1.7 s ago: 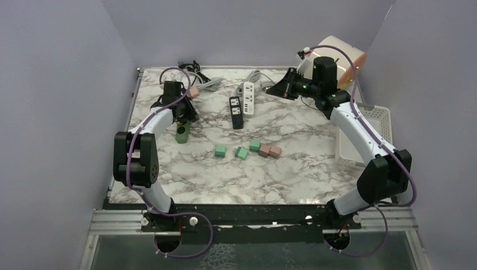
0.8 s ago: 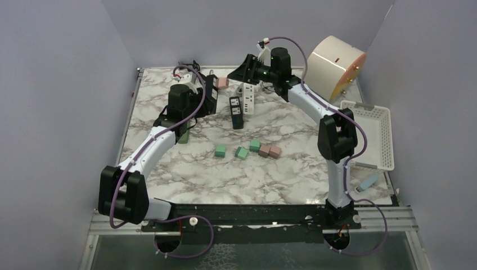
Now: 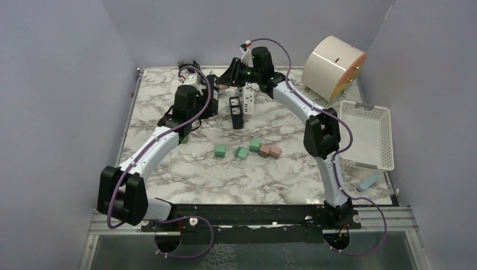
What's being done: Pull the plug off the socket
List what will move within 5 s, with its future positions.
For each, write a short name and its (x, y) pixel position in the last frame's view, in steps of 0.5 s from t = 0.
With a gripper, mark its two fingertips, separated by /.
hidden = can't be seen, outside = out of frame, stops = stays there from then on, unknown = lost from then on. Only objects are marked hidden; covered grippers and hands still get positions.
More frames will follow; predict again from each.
pink plug: (223, 85) (250, 109) hidden (287, 155) stops
black power strip: (212, 95) (209, 89) (223, 93) (232, 99) (233, 103) (232, 106) stops
robot's left gripper: (208, 107)/(214, 106) (197, 104)/(203, 102) (221, 100)/(226, 100) (228, 109)/(233, 109) (227, 113)/(231, 113) (226, 113)/(231, 113) (225, 114)/(231, 113) (214, 116)/(230, 114) (208, 128)/(225, 126) (216, 137)/(232, 139) (212, 148)/(230, 147)
robot's right gripper: (217, 82)/(220, 83) (229, 96)/(232, 96) (280, 132)/(283, 130) (284, 151)/(286, 147) (284, 161)/(286, 157) (283, 161)/(288, 153) (282, 153)/(288, 140) (249, 131)/(262, 120) (243, 141)/(257, 138) (249, 141)/(263, 139) (249, 144)/(259, 143)

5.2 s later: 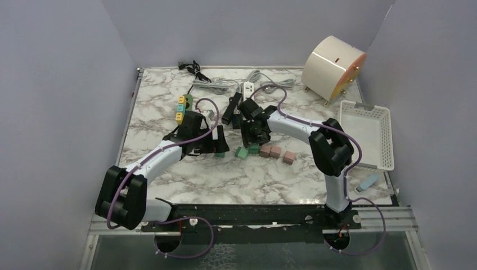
robot's left gripper: (212, 150)/(229, 149) (212, 155)/(228, 153) (207, 155)/(224, 151) (206, 154)/(222, 150) (205, 154)/(222, 150) (207, 154)/(221, 150) (207, 153)/(220, 149) (203, 146)/(215, 142) stops
robot's right gripper: (247, 146)/(259, 144) (238, 141)/(248, 137) (245, 161)/(247, 160) (243, 160)/(243, 160) (242, 154)/(242, 154) (240, 148)/(247, 145) (226, 128)/(229, 129) (232, 130)/(245, 144) (234, 134)/(242, 144) (236, 140)/(244, 149) (236, 143)/(241, 149)

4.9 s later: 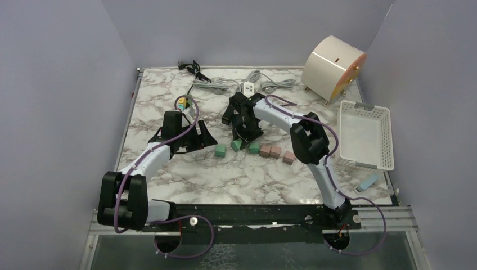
green power strip: (184, 119) (184, 119) (184, 119) (184, 119) (184, 119) (184, 119) (184, 119) (187, 118) (192, 116) (195, 115) (199, 118)
yellow plug: (183, 100) (183, 100) (183, 100) (183, 100) (183, 100) (183, 100) (183, 100) (184, 99) (189, 96) (192, 94) (197, 96)
teal plug: (181, 108) (181, 108) (181, 108) (181, 108) (181, 108) (181, 108) hidden hidden (187, 103) (189, 101) (193, 103)
yellow plug: hidden hidden hidden hidden (180, 117) (180, 117) hidden hidden (185, 110) (186, 109) (190, 111)
robot's left gripper: (205, 146)/(217, 142) (205, 147)/(216, 143) (204, 149)/(216, 144) (201, 145)/(214, 141) (173, 129)/(189, 122) (168, 139)/(184, 133) (180, 133)/(190, 130) (184, 132)/(192, 130) (186, 125)/(194, 123) (186, 123)/(195, 121) (191, 126)/(199, 125)
robot's right gripper: (237, 143)/(241, 148) (232, 146)/(241, 149) (233, 143)/(242, 143) (235, 147)/(244, 146) (232, 147)/(244, 146) (222, 132)/(236, 130) (221, 122)/(235, 120) (215, 117)/(226, 118) (199, 92)/(207, 97) (200, 94)/(210, 107) (200, 95)/(207, 110)

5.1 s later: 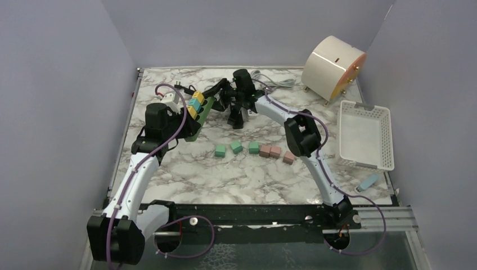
green power strip: (200, 119) (203, 119) (206, 116) (209, 118) (211, 115) (211, 107) (209, 108) (208, 107) (198, 103) stops
yellow plug: (198, 97) (203, 96) (206, 91) (209, 93) (217, 96) (223, 98) (221, 99) (221, 100) (210, 93) (209, 92) (208, 90)
teal plug: (195, 104) (200, 103) (204, 99) (207, 102) (214, 104) (218, 105) (216, 106) (215, 106) (207, 100) (207, 101) (203, 101)
yellow plug: (192, 112) (197, 111) (202, 110) (205, 112) (210, 114) (211, 113) (209, 113) (208, 114) (203, 109) stops
robot's left gripper: (191, 125)/(200, 124) (194, 123)/(205, 123) (202, 125)/(208, 122) (209, 133)/(212, 131) (212, 134)/(215, 131) (202, 125)/(206, 124) (199, 124)/(203, 123) (197, 124)/(202, 123) (195, 122)/(200, 121) (207, 129)/(211, 128) (208, 130)/(213, 128)
robot's right gripper: (201, 96)/(205, 106) (203, 98)/(204, 103) (204, 92)/(204, 97) (204, 91)/(204, 95) (206, 84)/(214, 95) (217, 72)/(231, 76) (219, 97)/(231, 106) (217, 98)/(222, 105) (206, 91)/(208, 94) stops

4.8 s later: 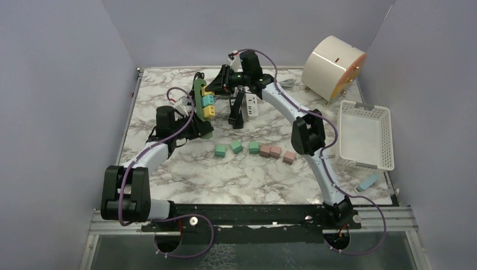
green power strip: (202, 107) (188, 106) (178, 99) (172, 99) (173, 99) (174, 98) (181, 98) (185, 96) (190, 95) stops
yellow plug: (208, 92) (209, 88) (211, 99) (201, 144) (201, 153) stops
teal plug: (208, 101) (196, 100) (186, 94) (180, 93) (181, 93) (182, 93) (189, 92) (193, 92) (198, 91) stops
yellow plug: (209, 112) (198, 110) (188, 104) (180, 101) (181, 101) (181, 101) (187, 101) (190, 100) (195, 101) stops
robot's left gripper: (209, 129)/(213, 128) (203, 128)/(208, 127) (184, 122)/(189, 119) (174, 116)/(179, 113) (176, 117)/(181, 114) (176, 117)/(182, 114) (182, 116)/(187, 114) (184, 113)/(189, 112) (187, 113)/(192, 112) (186, 112)/(192, 111) (188, 117)/(194, 115)
robot's right gripper: (205, 91)/(207, 94) (208, 92)/(212, 92) (209, 100)/(212, 99) (201, 149)/(203, 146) (200, 154)/(203, 151) (202, 152)/(207, 147) (201, 107)/(208, 104) (193, 105)/(200, 111) (192, 101)/(198, 109) (192, 100)/(194, 103) (197, 105)/(200, 108)

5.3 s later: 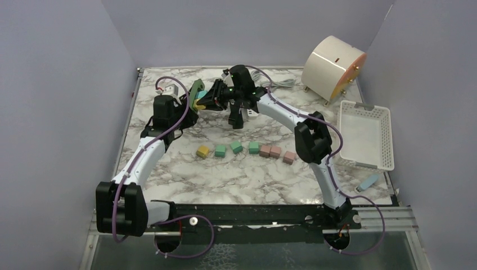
green power strip: (193, 101) (197, 101) (203, 99) hidden (175, 102) (195, 99) (195, 99) (195, 101) (196, 103) (199, 103) hidden
teal plug: (201, 95) (206, 95) (212, 94) hidden (183, 95) (203, 95) (203, 97) (204, 97) (205, 99) (203, 100) (176, 103)
yellow plug: (199, 104) (203, 104) (209, 104) (170, 109) (182, 103) (199, 103) (199, 105) (201, 107) (203, 109) (207, 108) (211, 106)
robot's left gripper: (189, 117)/(194, 115) (191, 117)/(196, 115) (196, 116)/(201, 114) (159, 124)/(165, 120) (180, 116)/(185, 114) (189, 113)/(194, 112) (190, 114)/(195, 113) (190, 115)/(196, 114) (190, 120)/(196, 118) (193, 118)/(199, 116) (165, 122)/(171, 119)
robot's right gripper: (199, 104)/(202, 107) (203, 103)/(205, 107) (210, 103)/(213, 107) (234, 85)/(234, 85) (210, 100)/(220, 107) (194, 91)/(205, 100) (195, 100)/(205, 110) (195, 104)/(198, 107) (200, 107)/(203, 111) (206, 105)/(208, 108) (210, 108)/(211, 111)

